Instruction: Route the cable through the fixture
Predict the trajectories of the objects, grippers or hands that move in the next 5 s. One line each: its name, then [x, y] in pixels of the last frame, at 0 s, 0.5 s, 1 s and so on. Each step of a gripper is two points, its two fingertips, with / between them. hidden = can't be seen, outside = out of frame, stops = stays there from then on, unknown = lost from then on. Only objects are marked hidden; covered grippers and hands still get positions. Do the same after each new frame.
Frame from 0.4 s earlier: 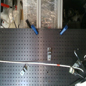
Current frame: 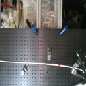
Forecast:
white cable with red mark: [43, 64] [42, 63] [42, 62] [40, 62] [38, 62] stops
robot's right gripper: [82, 73]/[83, 73] [81, 69]/[82, 68] [80, 63]/[80, 62] [78, 63]/[79, 63] [74, 64]/[75, 64] [75, 62]/[75, 62] [75, 59]/[75, 58] [75, 59]/[75, 59] [75, 60]/[75, 59] stops

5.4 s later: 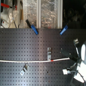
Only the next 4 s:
white cable with red mark: [38, 62] [38, 62] [38, 62] [38, 62] [38, 62] [37, 62] [37, 62] [35, 62] [34, 62]
robot's right gripper: [74, 60]/[74, 59] [74, 60]/[74, 59] [74, 60]/[74, 59] [73, 59]/[73, 58] [72, 60]/[72, 59] [72, 60]/[72, 60] [70, 59]/[70, 59] [67, 59]/[67, 58] [64, 59]/[64, 58]

